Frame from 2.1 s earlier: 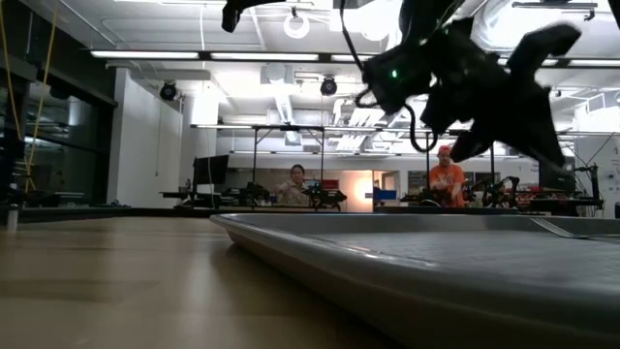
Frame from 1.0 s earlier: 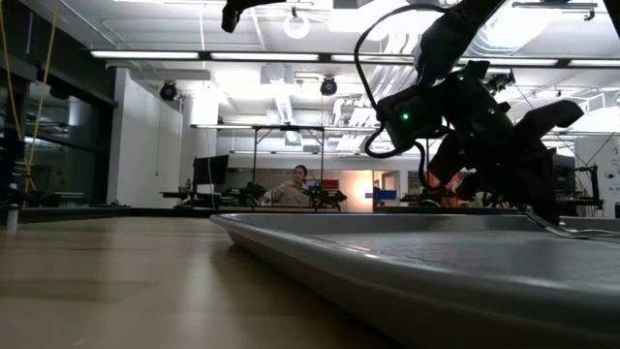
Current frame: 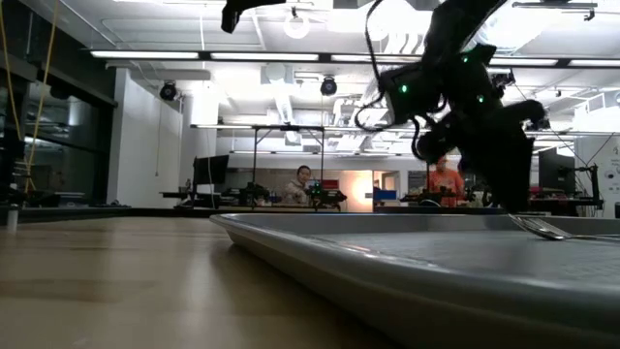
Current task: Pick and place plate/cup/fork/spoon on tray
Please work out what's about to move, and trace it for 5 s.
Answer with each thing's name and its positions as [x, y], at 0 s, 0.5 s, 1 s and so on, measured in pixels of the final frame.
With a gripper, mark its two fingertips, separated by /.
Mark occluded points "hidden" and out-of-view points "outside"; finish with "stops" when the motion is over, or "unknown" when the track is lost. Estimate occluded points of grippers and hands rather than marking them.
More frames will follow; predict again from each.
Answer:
robot's right gripper: [524, 209]/[518, 211] [439, 136]/[441, 143] [400, 125]/[400, 126] [409, 153]/[409, 153] [409, 155]/[409, 155] [492, 197]/[492, 197] [506, 224]/[506, 224] [497, 220]/[497, 220] [487, 159]/[487, 159] [492, 144]/[507, 144] [509, 193]/[546, 196]

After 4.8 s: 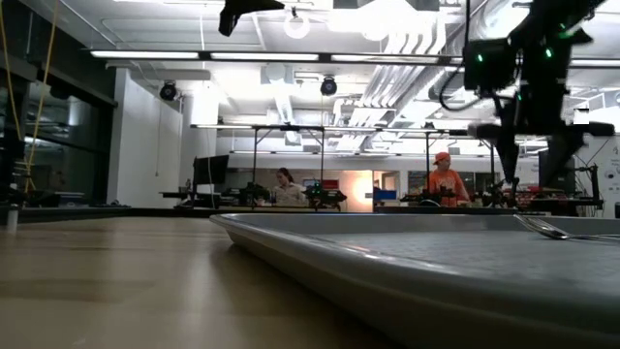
dark blue plate: [448, 214] [448, 214] [448, 214] [448, 214] [448, 214] [421, 131] [431, 72] [477, 83] [495, 142] [512, 200] [523, 236]
robot's right gripper: [509, 182]/[544, 183] [503, 186]/[539, 191] [491, 185]/[523, 193] [499, 208]/[529, 212] [516, 214]/[518, 215] [494, 162]/[494, 162] [467, 114]/[467, 114] [511, 160]/[511, 161] [526, 200]/[526, 200] [563, 208]/[565, 209] [567, 199]/[577, 210]

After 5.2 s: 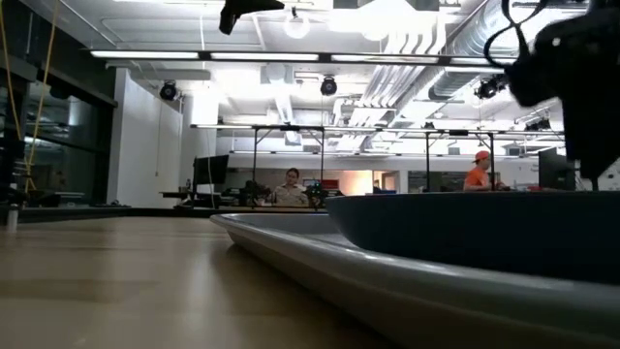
amber faceted cup: hidden hidden hidden hidden hidden hidden hidden [60, 19] [225, 67] [278, 108] [293, 143]
robot's left gripper: [285, 5]/outside outside outside outside outside outside outside [37, 32]/[36, 31] [266, 56]/[266, 56] [288, 147]/[288, 147] [311, 159]/[310, 158]
robot's right gripper: [572, 164]/[586, 181] [464, 50]/[476, 82] [452, 42]/[464, 73] [454, 46]/[467, 76] [458, 57]/[472, 85] [464, 65]/[479, 92] stops

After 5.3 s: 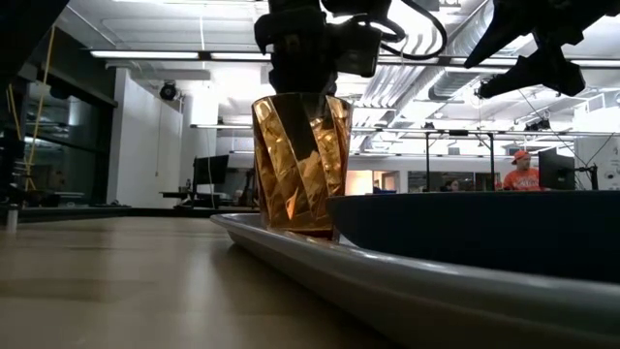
robot's left gripper: [312, 159]/[311, 158] [315, 161]/[314, 154] [332, 137]/[331, 120] [340, 58]/[342, 30] outside outside [197, 11]/[197, 9] [169, 48]/[169, 48] [154, 25]/[154, 25] [155, 26]/[155, 26] [154, 36]/[154, 36]
robot's right gripper: [466, 68]/[481, 95] [466, 68]/[482, 95] [466, 68]/[482, 95] [468, 68]/[482, 95] [469, 70]/[483, 96] [468, 68]/[482, 94] [468, 57]/[478, 85] [455, 32]/[462, 58] outside outside [493, 47]/[493, 47]

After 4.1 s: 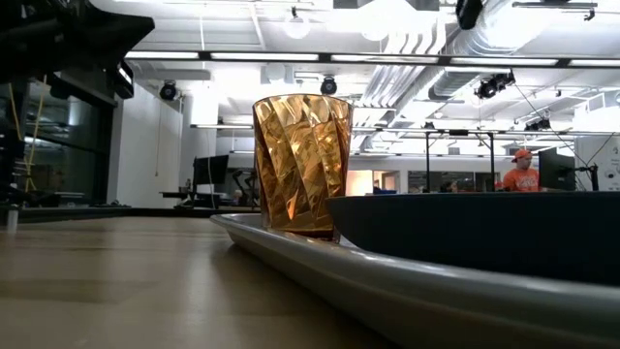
robot's left gripper: [153, 23]/[153, 23] [155, 27]/[155, 27] [152, 37]/[152, 37] [154, 76]/[154, 76] stops
robot's right gripper: outside outside [489, 64]/[489, 64] [498, 75]/[498, 75] [498, 82]/[498, 82] stops

